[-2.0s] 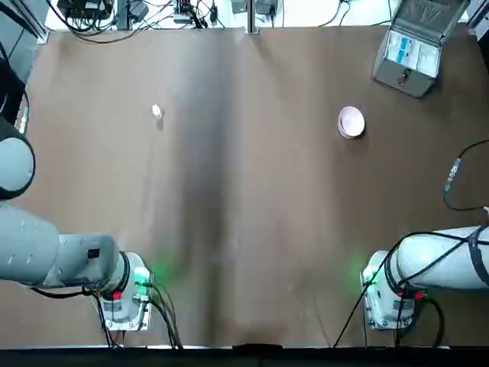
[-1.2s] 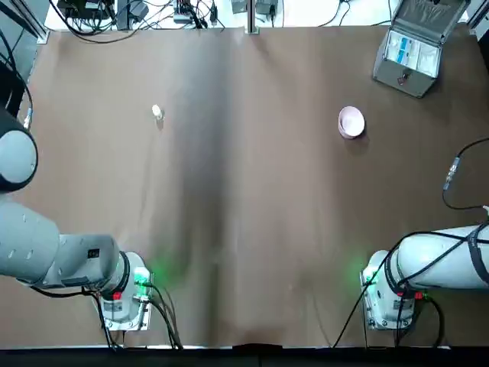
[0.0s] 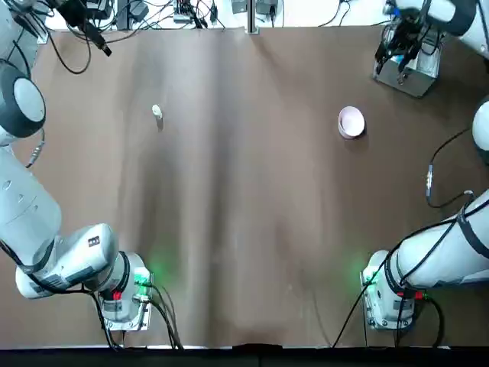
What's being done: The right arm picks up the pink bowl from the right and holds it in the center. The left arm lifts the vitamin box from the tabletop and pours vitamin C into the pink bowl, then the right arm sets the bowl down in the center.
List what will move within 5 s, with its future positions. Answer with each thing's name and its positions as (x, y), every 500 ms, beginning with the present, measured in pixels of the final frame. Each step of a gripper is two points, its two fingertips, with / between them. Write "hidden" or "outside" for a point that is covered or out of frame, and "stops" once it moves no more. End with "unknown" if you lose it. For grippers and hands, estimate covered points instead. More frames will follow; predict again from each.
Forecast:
pink bowl: (351, 122) (351, 122) (351, 122) (351, 122) (352, 123) (352, 124) (345, 105) (329, 83) (299, 74) (275, 77) (260, 83)
small white vitamin container: (157, 112) (157, 112) (157, 112) (157, 112) (157, 112) (157, 112) (157, 112) (157, 112) (157, 112) (161, 102) (172, 83)
left gripper: (106, 47)/(109, 54) (128, 71)/(126, 79) (140, 79)/(137, 95) (149, 93)/(144, 115) (153, 100)/(147, 123) (160, 104)/(154, 126) (162, 106)/(157, 126) (163, 108)/(158, 125) (162, 109)/(159, 120) (166, 99)/(164, 109) (177, 79)/(174, 89)
right gripper: (377, 73)/(400, 71) (364, 103)/(382, 105) (361, 116)/(373, 118) (361, 123)/(368, 125) (362, 125)/(365, 126) (362, 124)/(365, 126) (356, 106)/(359, 107) (342, 86)/(345, 86) (312, 79)/(315, 79) (286, 83)/(289, 83) (269, 89)/(272, 90)

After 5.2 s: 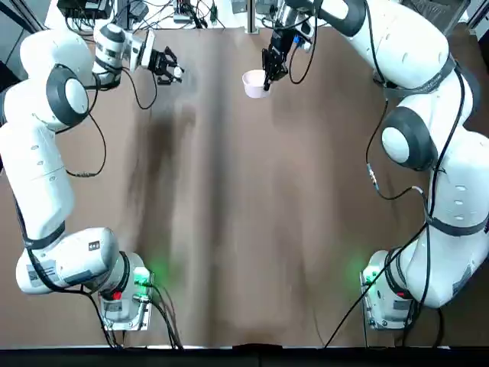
pink bowl: (256, 83) (252, 86) (249, 86) (243, 96) (242, 100) (243, 98) (243, 94) stops
small white vitamin container: (177, 74) (195, 55) (215, 50) (232, 46) (238, 49) (239, 53) (240, 57) (240, 63) stops
left gripper: (183, 70)/(180, 80) (200, 52)/(197, 62) (221, 48)/(217, 59) (238, 44)/(234, 55) (244, 47)/(240, 58) (246, 52)/(242, 63) (248, 57)/(243, 68) (248, 62)/(242, 73) stops
right gripper: (264, 89)/(267, 90) (261, 90)/(264, 91) (258, 91)/(261, 92) (251, 101)/(255, 102) (251, 105)/(254, 105) (252, 103)/(255, 103) (253, 100)/(256, 100) stops

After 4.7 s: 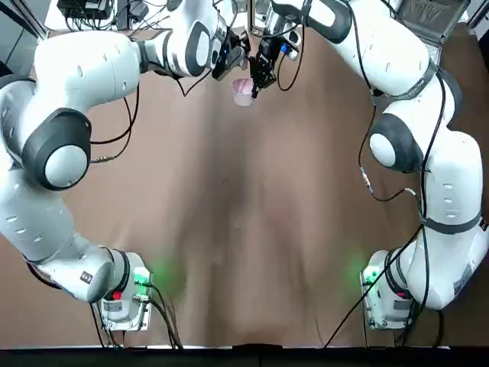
small white vitamin container: (241, 62) (241, 64) (242, 65) (242, 66) (242, 66) (241, 66) (242, 67) (242, 69) (241, 72) (236, 74) (232, 71)
left gripper: (248, 60)/(242, 69) (249, 63)/(242, 70) (249, 63)/(242, 70) (249, 64)/(242, 70) (249, 64)/(241, 69) (248, 63)/(240, 69) (248, 63)/(240, 69) (248, 65)/(240, 71) (248, 67)/(239, 74) (243, 69)/(234, 76) (239, 68)/(232, 76)

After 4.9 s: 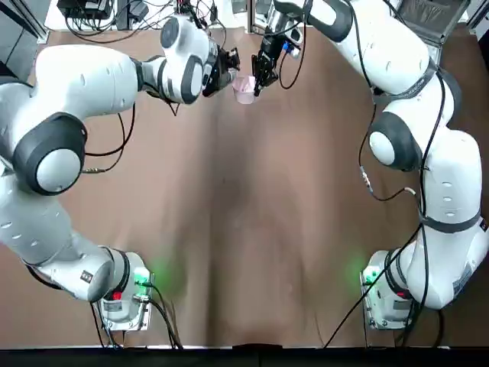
pink bowl: (245, 89) (245, 89) (245, 89) (245, 89) (249, 89) (254, 88) (258, 87) (259, 86) (259, 92) (257, 103) (254, 106)
small white vitamin container: (231, 72) (235, 68) (228, 55) (210, 48) (184, 56) (169, 72) (162, 92) (159, 102) (157, 108) stops
left gripper: (238, 68)/(230, 76) (243, 66)/(237, 77) (235, 52)/(231, 65) (216, 45)/(214, 58) (191, 54)/(189, 65) (175, 71)/(173, 81) (168, 90)/(166, 99) (165, 100)/(163, 109) (164, 106)/(161, 116) (161, 100)/(158, 115) (150, 83)/(146, 101)
right gripper: (254, 95)/(258, 96) (254, 95)/(258, 96) (254, 95)/(258, 96) (254, 95)/(258, 96) (259, 94)/(262, 95) (264, 93)/(267, 94) (270, 92)/(273, 92) (270, 91)/(273, 92) (270, 96)/(273, 97) (268, 106)/(271, 106) (264, 108)/(267, 109)

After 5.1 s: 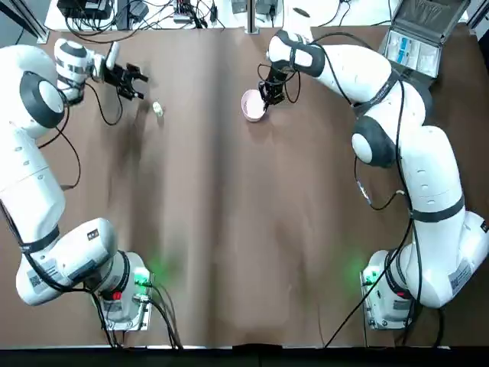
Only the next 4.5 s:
left gripper: (147, 80)/(144, 97) (142, 59)/(138, 74) (142, 47)/(142, 60) (144, 34)/(147, 45) (133, 11)/(132, 21) outside outside outside outside outside
right gripper: (264, 109)/(267, 109) (261, 112)/(265, 113) (260, 105)/(270, 110) (265, 94)/(280, 101) (315, 50)/(338, 53) (348, 15)/(369, 19) outside outside outside outside

